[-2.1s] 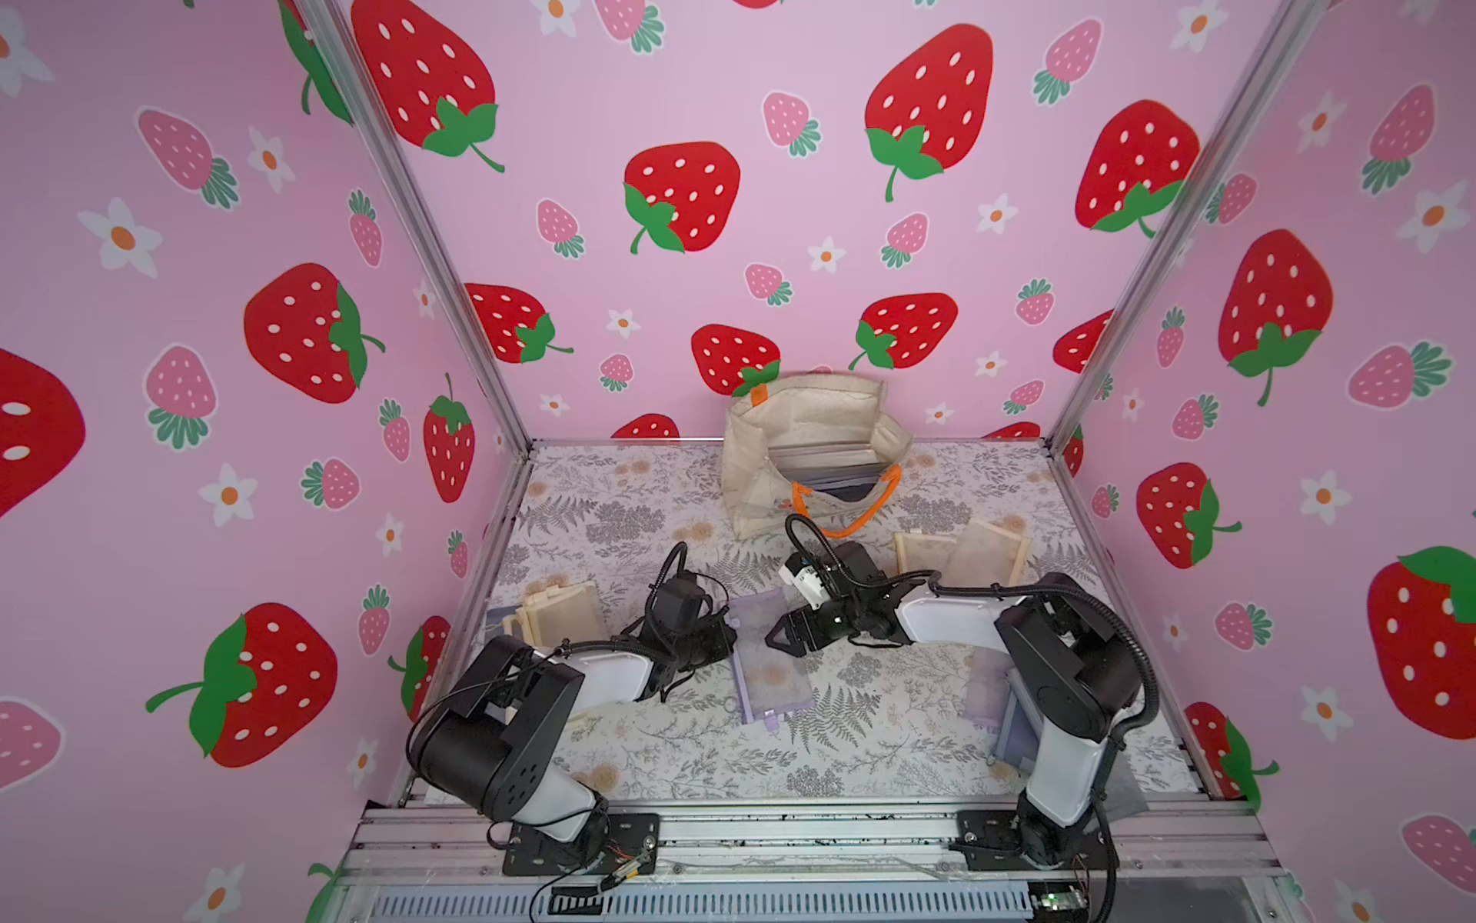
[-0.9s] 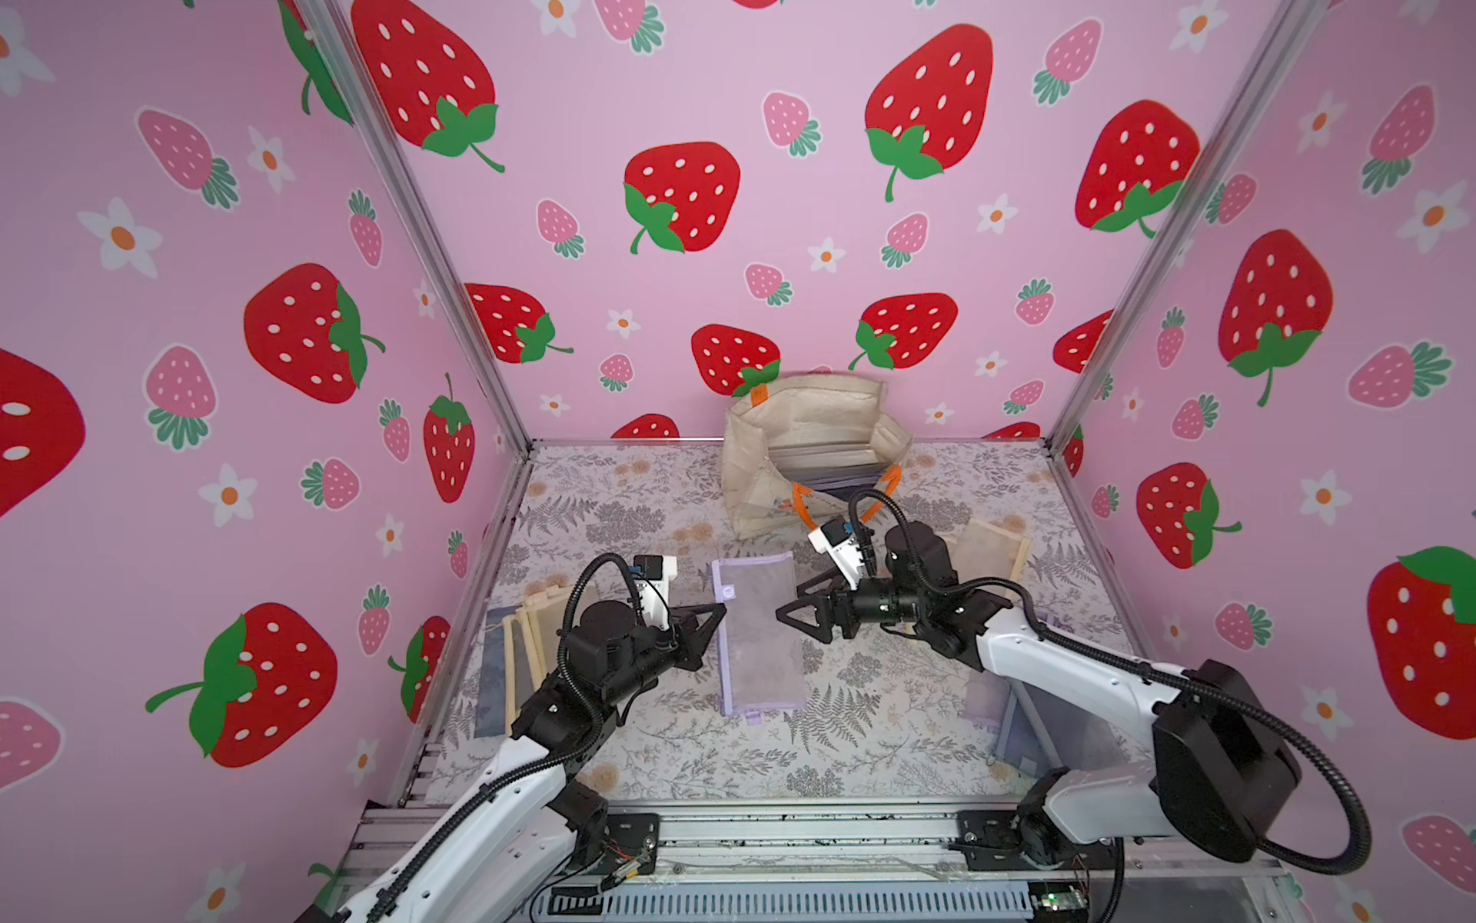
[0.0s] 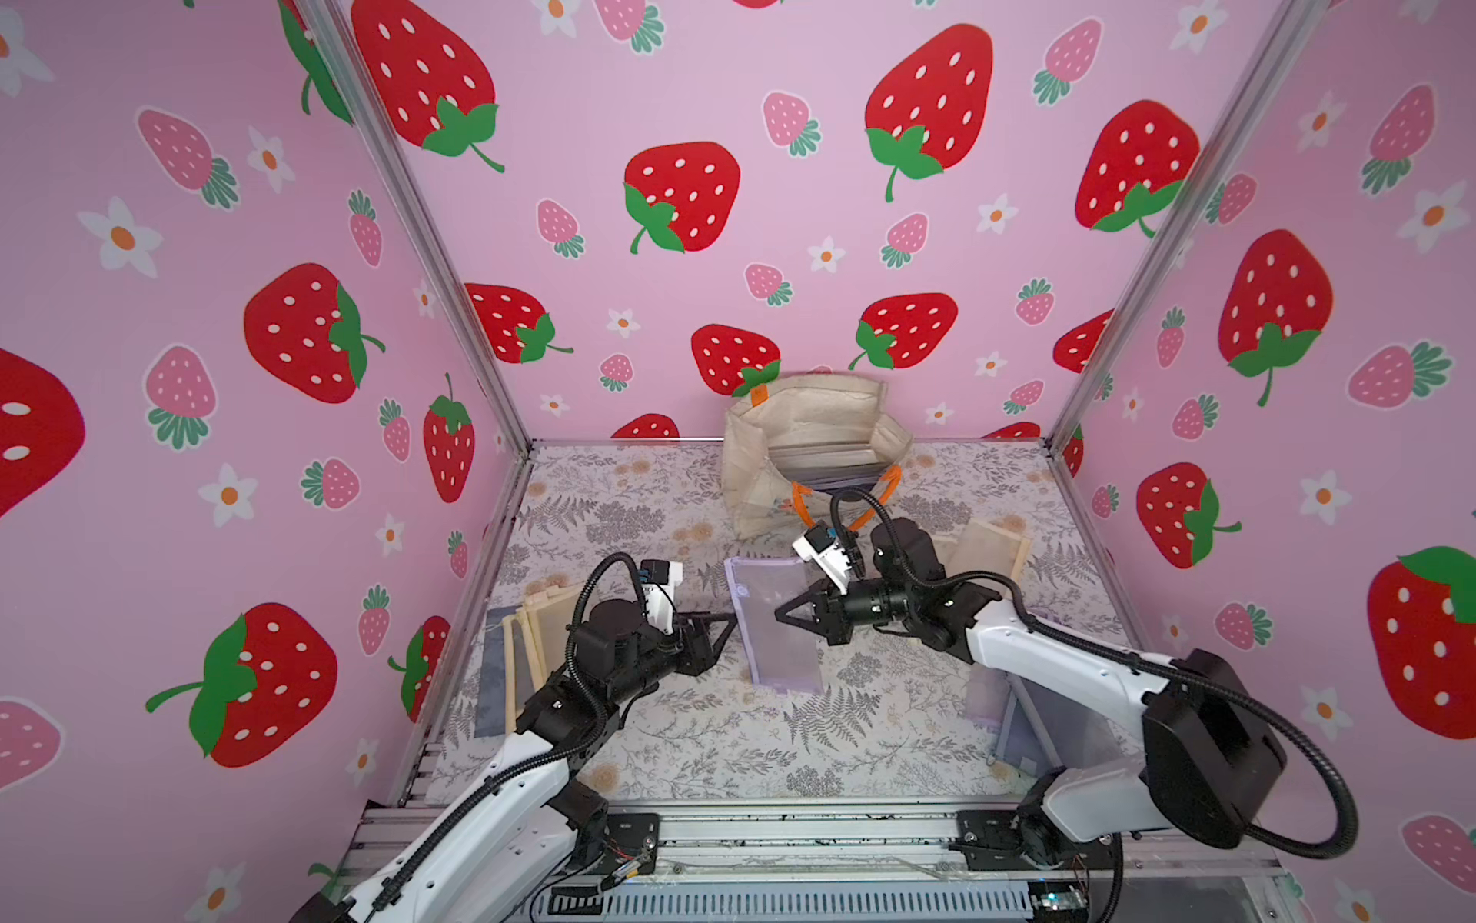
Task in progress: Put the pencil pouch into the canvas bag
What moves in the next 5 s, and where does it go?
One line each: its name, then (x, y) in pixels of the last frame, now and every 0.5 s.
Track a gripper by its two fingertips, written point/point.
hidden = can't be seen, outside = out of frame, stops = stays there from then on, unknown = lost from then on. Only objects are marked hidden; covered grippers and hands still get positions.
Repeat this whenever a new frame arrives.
lavender mesh pouch: (775, 623) (837, 445) (835, 399) (821, 441) stops
cream mesh pouch: (570, 635) (570, 635) (570, 635) (570, 635) (570, 635) (570, 635) (570, 639) (579, 641) (620, 629) (688, 613) (752, 633)
cream mesh pouch: (563, 648) (563, 648) (563, 648) (563, 648) (563, 648) (563, 648) (567, 654) (578, 654) (618, 636) (686, 618) (751, 636)
cream mesh pouch: (549, 669) (549, 669) (549, 669) (549, 669) (549, 669) (549, 669) (549, 669) (554, 669) (591, 662) (675, 657) (750, 687)
blue-gray mesh pouch: (514, 671) (514, 671) (514, 671) (514, 671) (514, 671) (514, 671) (514, 671) (523, 675) (566, 677) (651, 676) (725, 711)
robot's left gripper: (712, 616)/(734, 618) (699, 624)/(734, 624) (700, 631)/(736, 629) (706, 632)/(741, 629) (711, 609)/(745, 606) (691, 596)/(728, 590) (578, 617)/(618, 590) (520, 667)/(549, 627) (579, 646)/(612, 615) (663, 637)/(697, 618) (756, 675)/(794, 670)
robot's right gripper: (777, 614)/(778, 613) (839, 444)/(841, 442) (846, 387)/(848, 385) (823, 413)/(824, 410) (822, 427)/(828, 412) (809, 453)/(825, 415) (830, 469)/(876, 420) (801, 532)/(844, 482) (856, 558)/(905, 504) (875, 603)/(923, 558) (861, 613)/(907, 574)

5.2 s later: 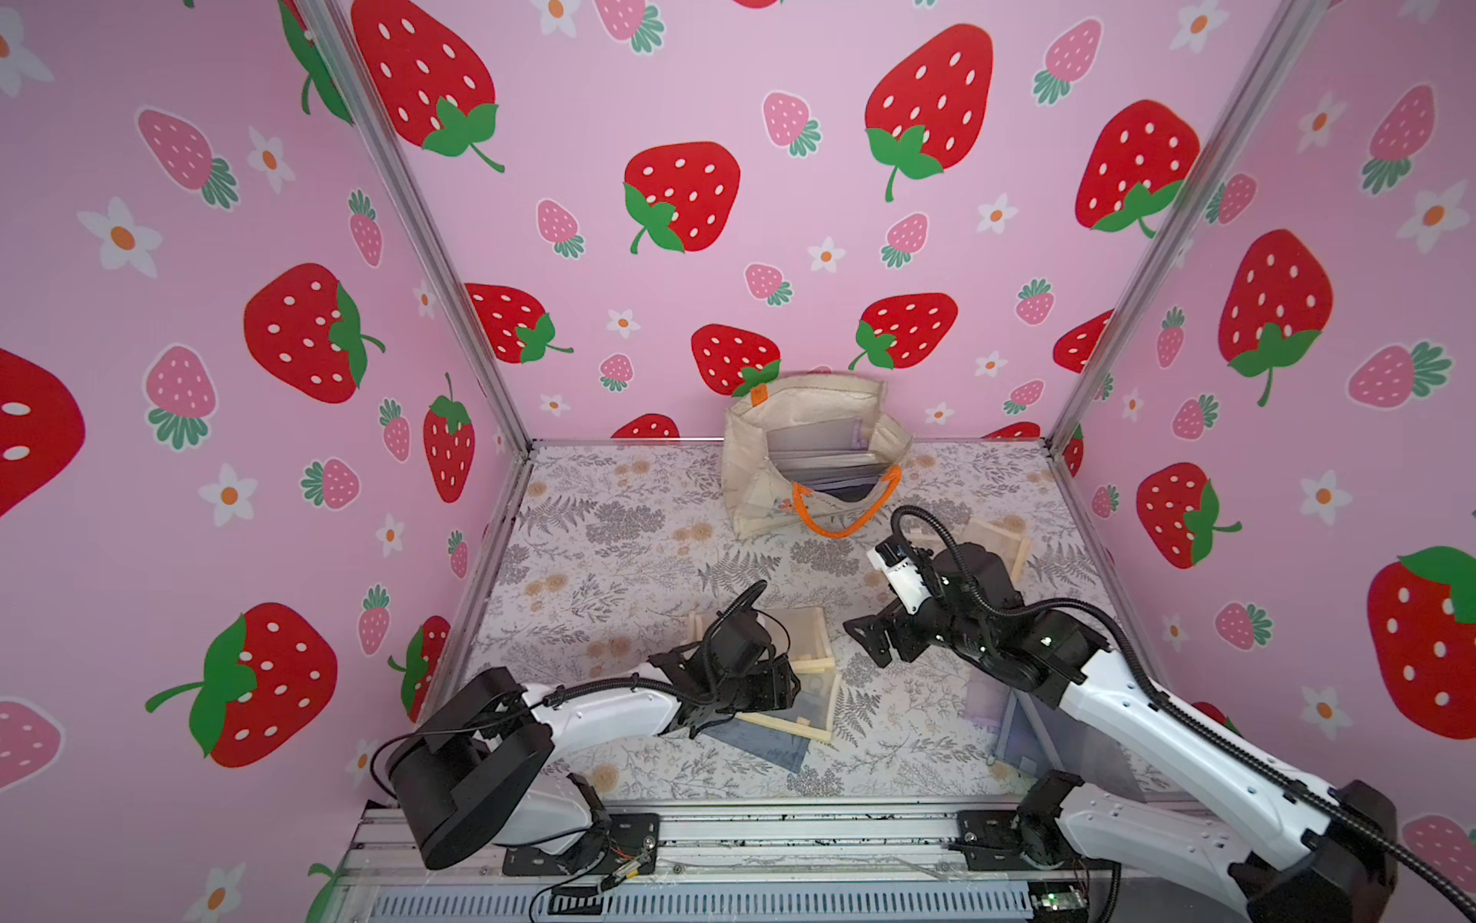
cream mesh pouch: (777, 641) (777, 641) (779, 637) (787, 644) (793, 650) (794, 653) (791, 658) (789, 655) (779, 644) (799, 556) (819, 468)
robot's left gripper: (760, 690)/(798, 686) (716, 689)/(752, 679) (712, 672)/(743, 661) (719, 656)/(751, 647) (712, 657)/(749, 652) (729, 665)/(756, 659) (748, 659)/(749, 659) (748, 650)/(750, 650) (746, 643)/(748, 643) (726, 652)/(760, 651) (713, 662)/(747, 659)
robot's right gripper: (847, 625)/(892, 589) (790, 607)/(823, 582) (795, 652)/(820, 630) (814, 698)/(835, 673) (819, 638)/(843, 621) (799, 643)/(819, 631) (782, 660)/(800, 647) (781, 651)/(797, 638) (786, 638)/(790, 634) (811, 629)/(813, 627) (825, 541)/(827, 538)

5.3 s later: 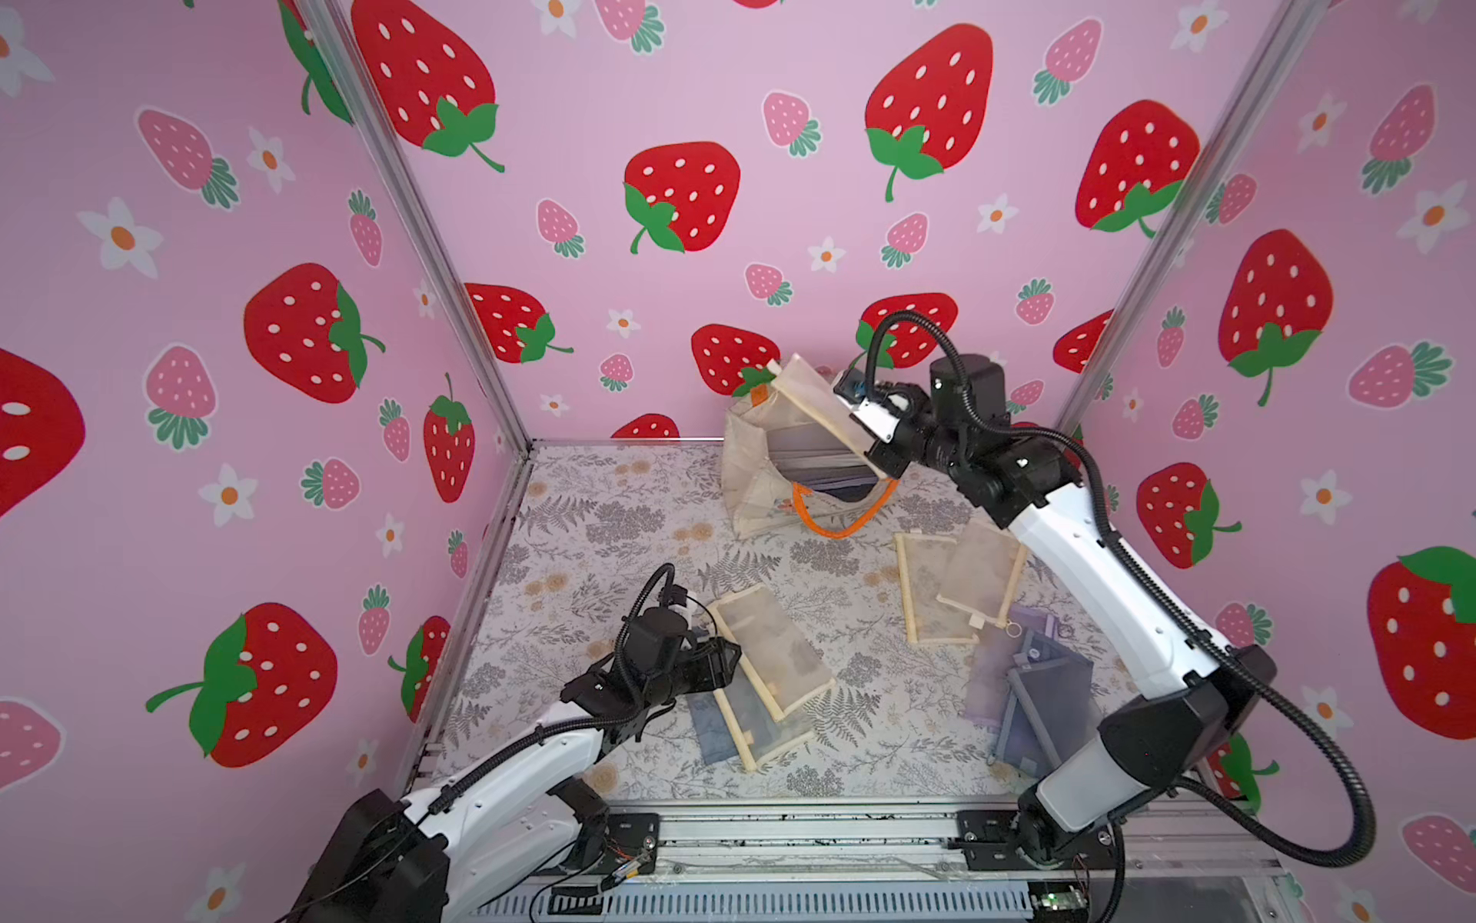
cream mesh pouch: (830, 415) (821, 417) (820, 433) (821, 447) stops
robot's left gripper: (707, 655)/(739, 651) (706, 656)/(735, 650) (714, 644)/(741, 637) (714, 638)/(742, 631) (713, 639)/(740, 632) (711, 635)/(738, 628) (711, 637)/(738, 630) (698, 640)/(728, 632) (701, 656)/(729, 646) (716, 660)/(741, 649) (738, 642)/(752, 636)
robot's right gripper: (853, 418)/(855, 415) (842, 406)/(843, 403) (837, 425)/(837, 422) (836, 440)/(836, 436) (822, 451)/(822, 443) (815, 444)/(815, 441) (815, 470)/(817, 442) (835, 437)/(861, 397) (804, 636)/(833, 614) (785, 645)/(816, 630) (774, 646)/(797, 636)

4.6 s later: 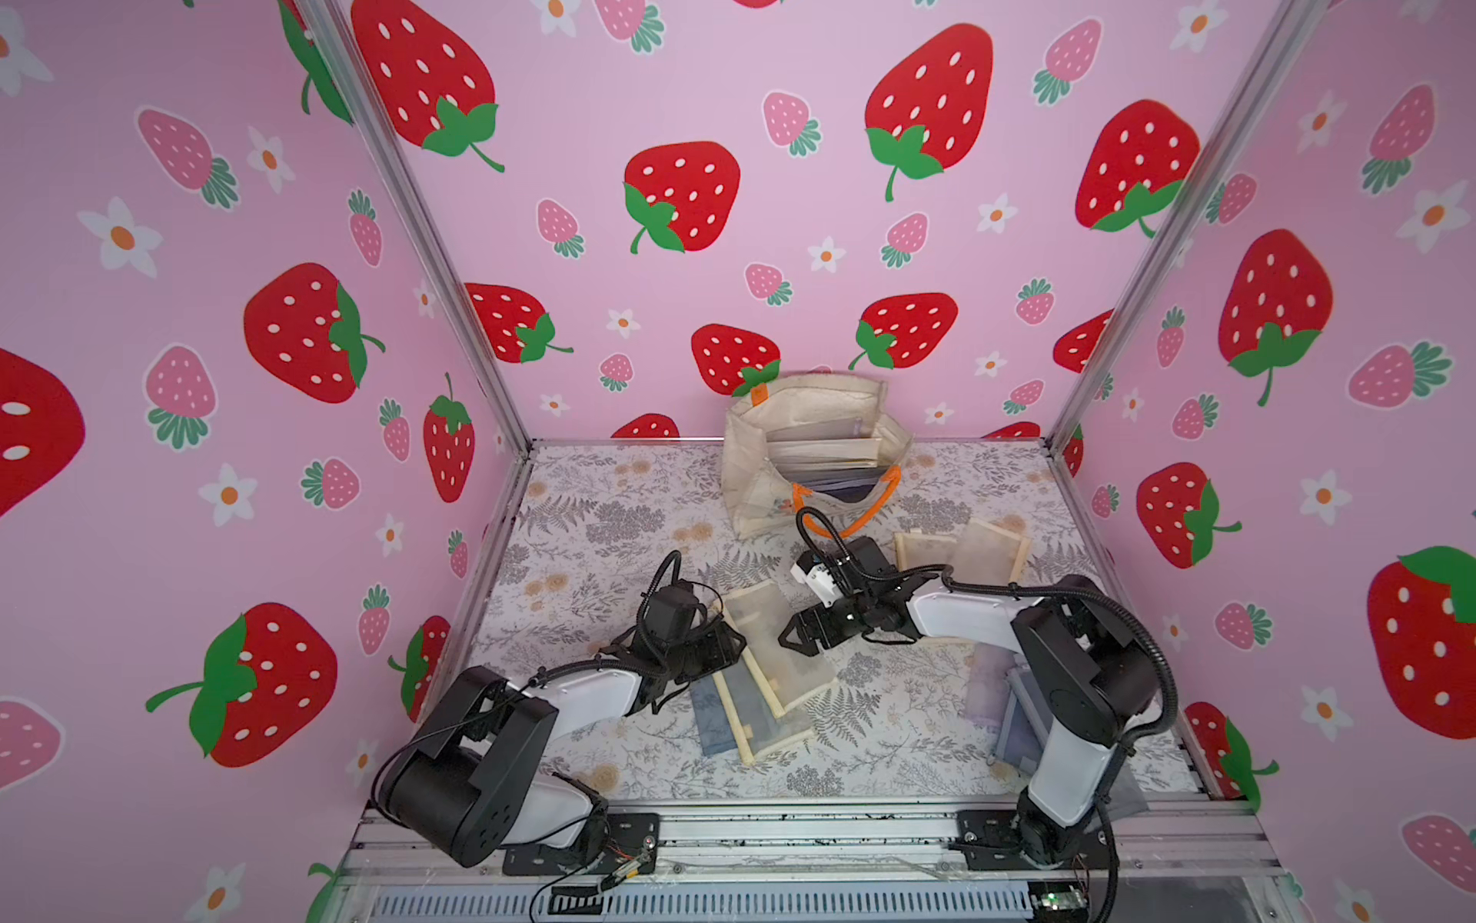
cream mesh pouch: (777, 644) (774, 647) (770, 632) (756, 628) (768, 637) (781, 617) (812, 560) (861, 444) (860, 414) (833, 422) (822, 438)
robot's left gripper: (721, 654)/(744, 643) (742, 643)/(752, 638) (748, 620)/(749, 620) (732, 616)/(733, 616) (746, 621)/(747, 621) (736, 618)/(753, 622) (709, 622)/(750, 626) stops
robot's right gripper: (780, 642)/(811, 628) (775, 648)/(796, 639) (776, 639)/(802, 624) (776, 614)/(797, 593) (771, 611)/(778, 602) (783, 602)/(784, 600) (813, 548)/(815, 546) (861, 433)/(863, 430) (875, 391)/(877, 389) (848, 413)/(850, 410) (821, 422)/(822, 420)

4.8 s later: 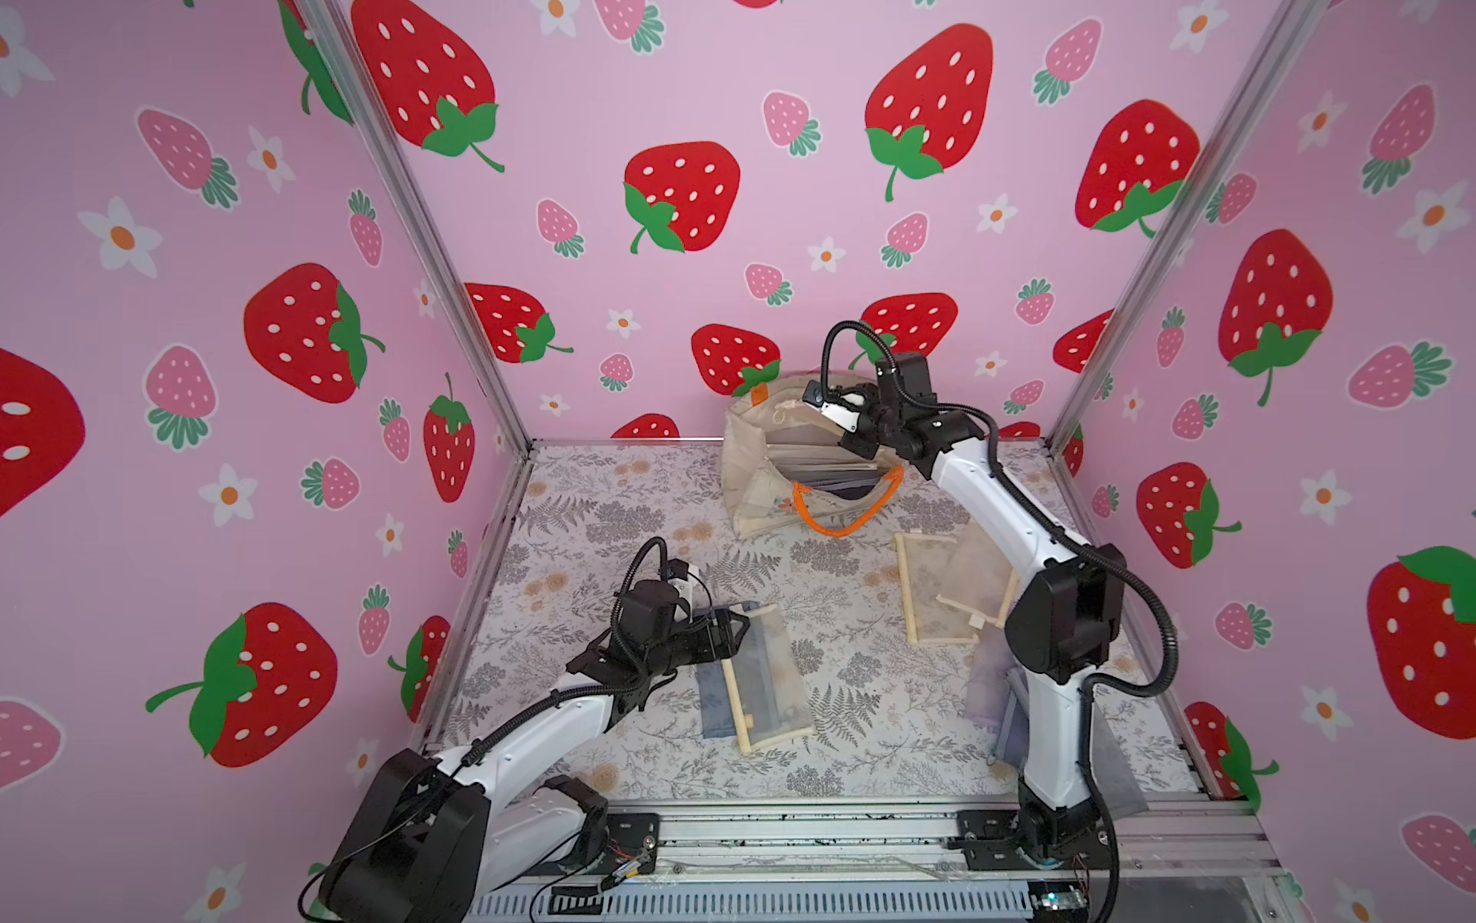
cream mesh pouch: (768, 678) (768, 678) (768, 678) (768, 678) (768, 678) (770, 678) (777, 676) (781, 669) (786, 651) (827, 550) (853, 456)
robot's left gripper: (709, 628)/(747, 622) (705, 620)/(743, 614) (702, 621)/(739, 614) (695, 636)/(733, 628) (710, 657)/(743, 648) (715, 674)/(741, 666) (730, 667)/(747, 662) stops
robot's right gripper: (834, 416)/(835, 414) (811, 444)/(811, 441) (813, 452)/(824, 423) (842, 477)/(877, 445) (825, 642)/(865, 621) (788, 656)/(821, 641) (767, 652)/(791, 642) (772, 657)/(783, 653) (779, 633)/(780, 632) (797, 581)/(798, 579) (858, 440)/(860, 438)

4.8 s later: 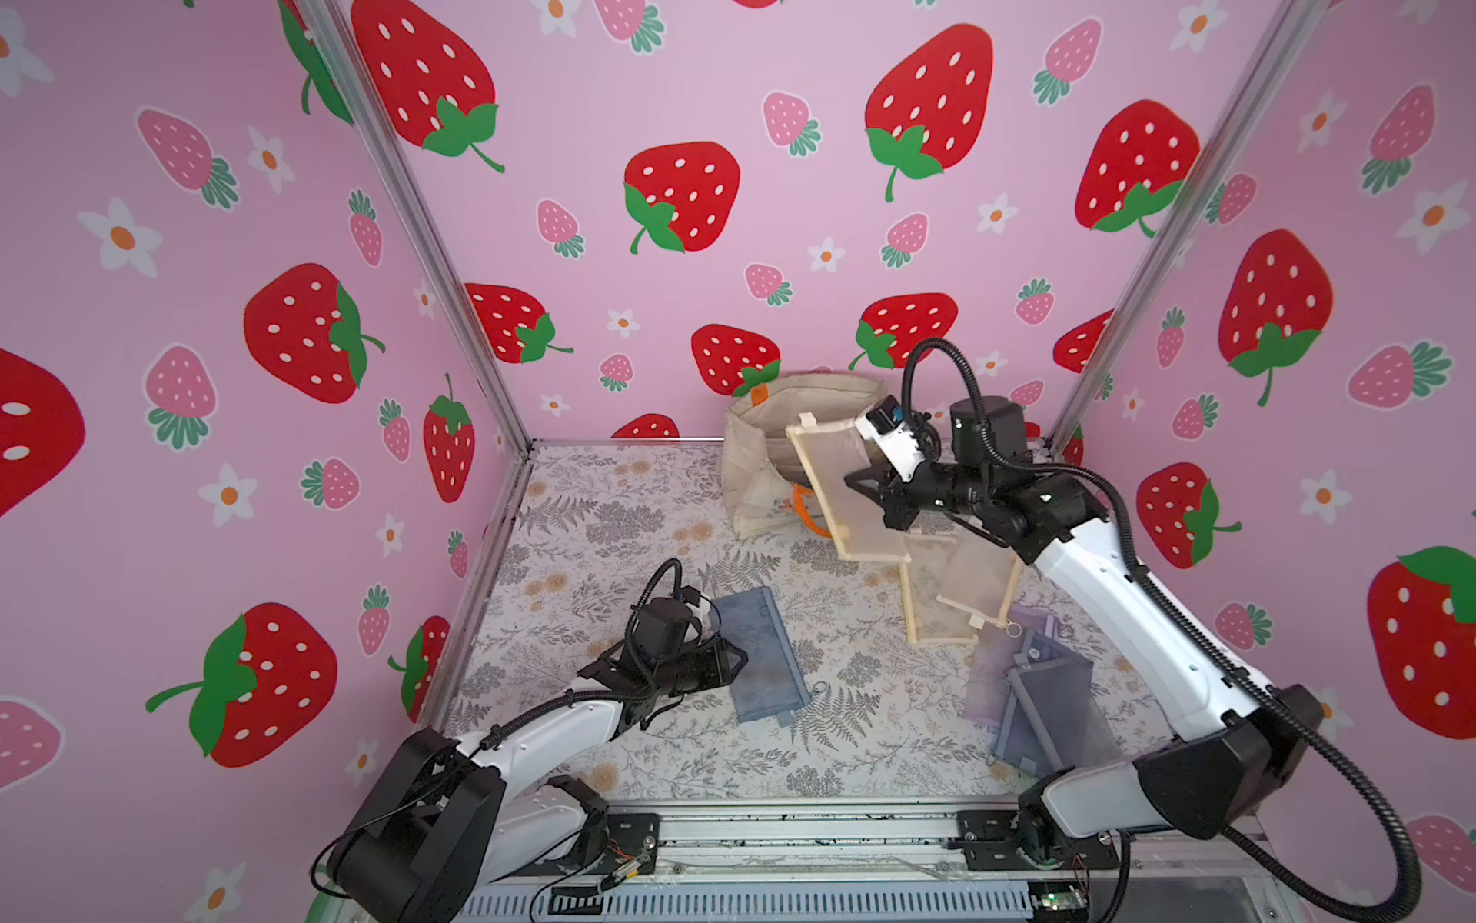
cream mesh pouch: (851, 489) (856, 406) (828, 418) (819, 433) (819, 444) stops
robot's right gripper: (845, 483)/(846, 481) (851, 399)/(853, 396) (829, 402)/(830, 399) (829, 429)/(830, 427) (823, 456)/(824, 453) (821, 466)/(822, 463) (832, 462)/(833, 459) (834, 470)/(834, 468) (839, 456)/(839, 453) (825, 467)/(826, 464) (823, 465)/(826, 450)

